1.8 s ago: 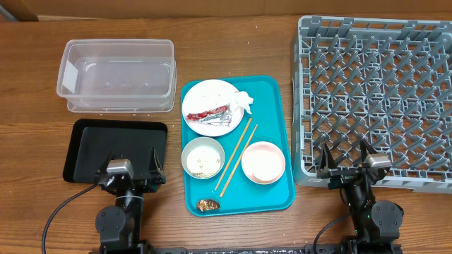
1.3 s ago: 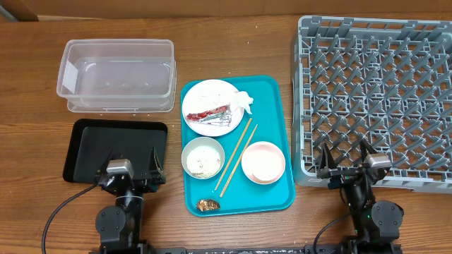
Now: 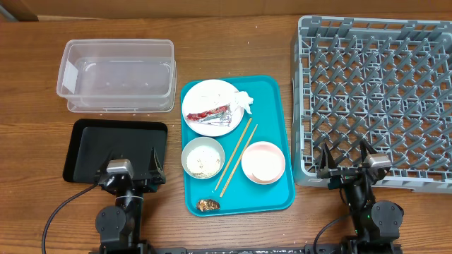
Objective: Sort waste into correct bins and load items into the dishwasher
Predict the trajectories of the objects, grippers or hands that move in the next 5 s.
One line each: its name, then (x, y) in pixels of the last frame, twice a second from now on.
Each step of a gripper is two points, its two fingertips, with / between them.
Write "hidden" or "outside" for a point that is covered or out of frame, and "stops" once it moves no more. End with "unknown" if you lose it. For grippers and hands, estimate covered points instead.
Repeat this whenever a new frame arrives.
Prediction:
robot's left gripper: (116, 152)/(153, 148) (115, 152)/(151, 148) (111, 153)/(148, 147) (116, 155)/(151, 149) (117, 142)/(153, 134) (121, 154)/(156, 140) (142, 124)/(177, 122) (205, 89)/(231, 103) (209, 111)/(229, 122) (215, 117)/(215, 117) (213, 93)/(213, 93)
robot's right gripper: (324, 143)/(360, 141) (324, 143)/(360, 141) (324, 143)/(360, 141) (326, 145)/(358, 147) (331, 138)/(364, 147) (326, 143)/(360, 157) (326, 145)/(361, 159) stops

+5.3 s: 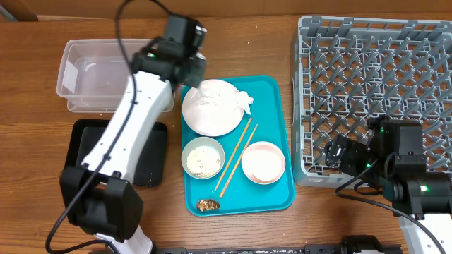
crumpled white napkin: (209, 97) (209, 97) (209, 97) (209, 97) hidden hidden (144, 80) hidden (141, 85) stops
robot's left gripper: (183, 69)/(183, 69) (142, 58)/(160, 59) (196, 65)/(221, 71) (203, 93)/(220, 98) (208, 105)/(209, 105) (194, 68)/(194, 68) (127, 61)/(151, 59) (203, 58)/(237, 66) (231, 100)/(251, 105) (238, 107)/(238, 107) (174, 65)/(174, 65)

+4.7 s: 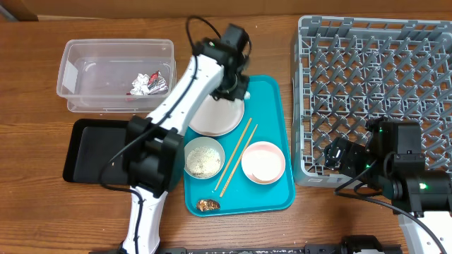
crumpled white napkin: (240, 94) hidden hidden (119, 86) stops
grey bowl: (203, 158) (203, 158) (203, 158) (203, 158) (203, 158) (203, 158) (203, 154) (197, 146) (166, 137) (147, 129) (139, 124)
white rice: (203, 162) (203, 162) (203, 162) (203, 162) (203, 162) (203, 162) (203, 158) (197, 150) (162, 145) (140, 146) (136, 148)
robot's left gripper: (233, 96)/(233, 96) (136, 65)/(136, 65) (97, 94)/(125, 85) (102, 113)/(133, 101) (178, 142)/(207, 144) (217, 156)/(233, 162) (222, 164)/(222, 164) (223, 156)/(223, 156) (164, 129)/(164, 129) (157, 125)/(157, 125) (135, 122)/(135, 122)

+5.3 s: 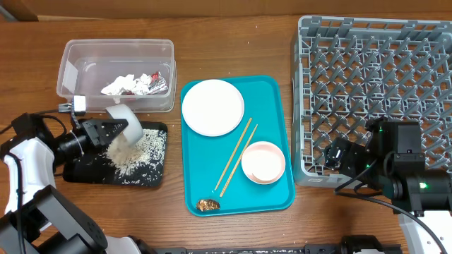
grey bowl: (125, 124) (128, 119) (131, 115) (152, 124) (209, 138) (217, 121) (225, 104) (227, 100) stops
robot's left gripper: (127, 122)/(127, 122) (128, 122)/(128, 122) (125, 112)/(125, 112) (148, 121)/(148, 121) (223, 144)/(223, 144) (227, 92)/(227, 92) (228, 106)/(238, 110) (201, 135)/(227, 143) (188, 174)/(217, 182) (195, 203)/(217, 209) (207, 202)/(210, 203)

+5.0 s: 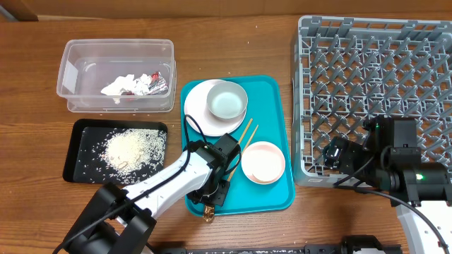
brown food scrap: (209, 211) (187, 178) (146, 168) (105, 158) (104, 159) hidden hidden (104, 159) (104, 159) hidden hidden
white cup: (266, 164) (266, 164) (266, 164) (266, 164) (266, 164) (266, 164) (266, 164) (266, 164) (264, 163) (265, 132) (268, 82)
robot's left gripper: (207, 202)/(210, 203) (163, 146)/(164, 146) (97, 142)/(98, 141) (95, 159)/(107, 149) (113, 130)/(138, 116) (140, 166)/(177, 162) (136, 146)/(174, 145) (224, 128)/(256, 140) (255, 157)/(257, 158) (240, 112)/(240, 112) (254, 79)/(254, 79)
robot's right gripper: (325, 151)/(359, 166) (325, 152)/(359, 166) (325, 152)/(359, 166) (325, 152)/(359, 166) (325, 147)/(359, 161) (325, 144)/(359, 158) (321, 146)/(354, 159) (339, 149)/(374, 169) (342, 150)/(377, 171) (346, 137)/(381, 158) (282, 118)/(295, 108)

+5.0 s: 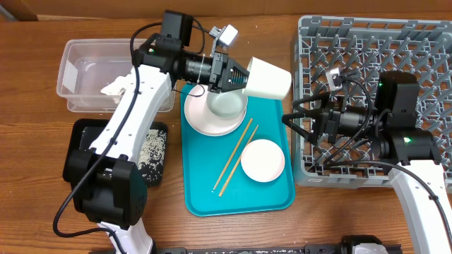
white cup: (268, 79) (282, 91) (287, 95) (286, 100) (335, 108) (410, 117) (443, 126) (445, 138) (439, 142) stops
robot's left gripper: (256, 80)/(256, 80) (275, 94)/(275, 94) (279, 97)/(279, 97) (278, 97)/(279, 96) (204, 117)/(222, 115) (94, 136)/(122, 124) (89, 162)/(128, 142) stops
robot's right gripper: (282, 119)/(293, 107) (283, 115)/(290, 95) (284, 109)/(291, 94) (285, 109)/(290, 98) (300, 122)/(317, 124) (410, 114)/(430, 132) (451, 114)/outside (448, 129)/outside (441, 124)/outside (417, 105)/(439, 136) (330, 98)/(358, 109)

